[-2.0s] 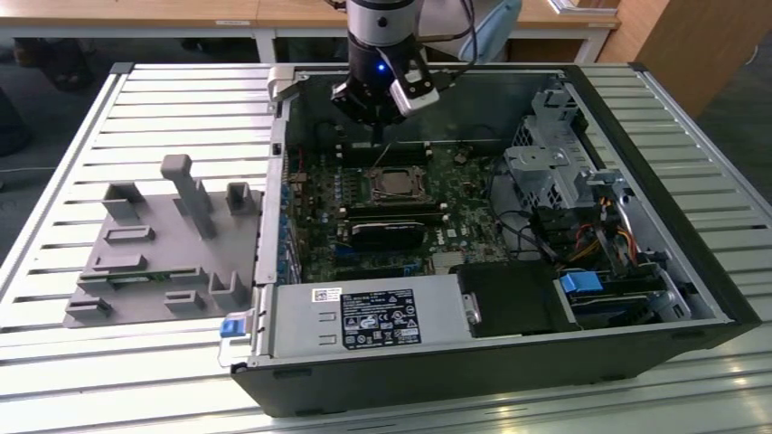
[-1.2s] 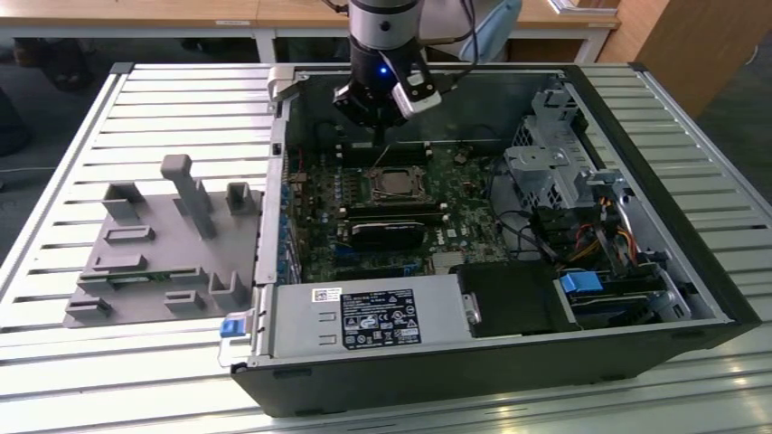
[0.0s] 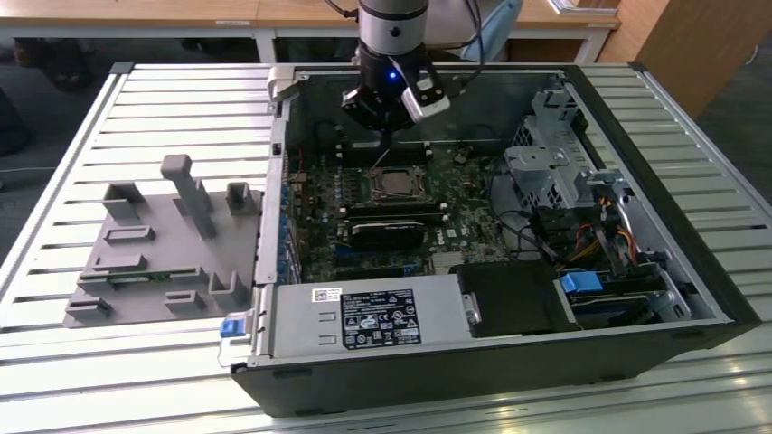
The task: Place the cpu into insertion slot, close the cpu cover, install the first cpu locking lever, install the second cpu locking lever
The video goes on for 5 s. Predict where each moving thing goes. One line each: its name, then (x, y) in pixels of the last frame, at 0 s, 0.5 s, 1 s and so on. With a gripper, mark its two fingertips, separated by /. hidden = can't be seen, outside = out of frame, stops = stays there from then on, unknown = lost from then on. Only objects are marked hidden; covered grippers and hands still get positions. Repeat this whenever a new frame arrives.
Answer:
gripper: (384, 152)/(384, 152) (388, 153)/(387, 153) (391, 155)/(390, 155) (393, 155)/(393, 155) (395, 158)/(395, 158) (397, 159)/(397, 159) (400, 161)/(399, 161) (401, 162)/(401, 162) stops

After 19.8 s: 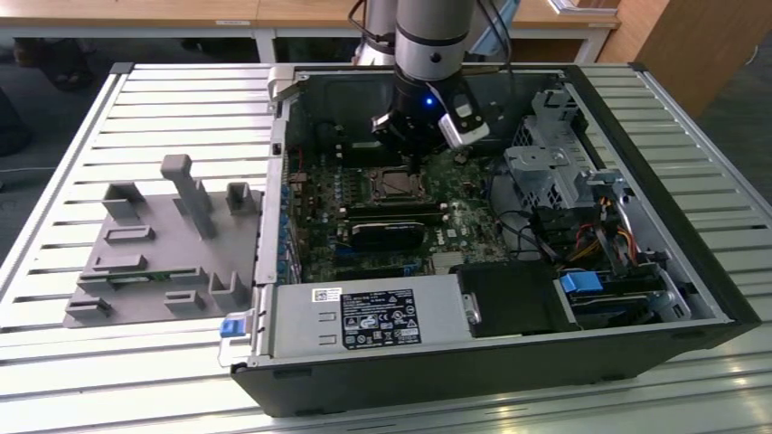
gripper: (412, 176)/(411, 176) (413, 183)/(412, 183) (414, 187)/(413, 187) (414, 187)/(413, 187) (414, 187)/(413, 187) (414, 189)/(413, 189) (413, 192)/(413, 192) (410, 197)/(410, 197) (401, 199)/(401, 199) (397, 201)/(396, 201) (394, 204)/(394, 204)

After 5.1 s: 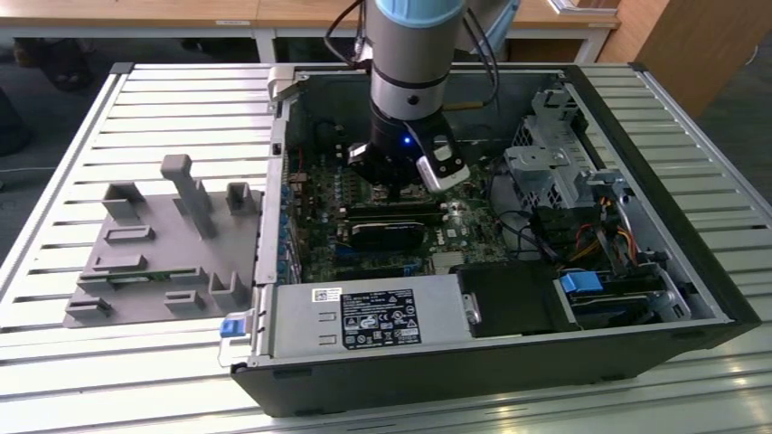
gripper: (394, 204)/(393, 204) (391, 205)/(390, 205) (388, 205)/(388, 205) (386, 206)/(386, 206) (385, 208)/(385, 208) (382, 209)/(381, 209) (380, 209)/(380, 210) (377, 210)/(377, 210) stops

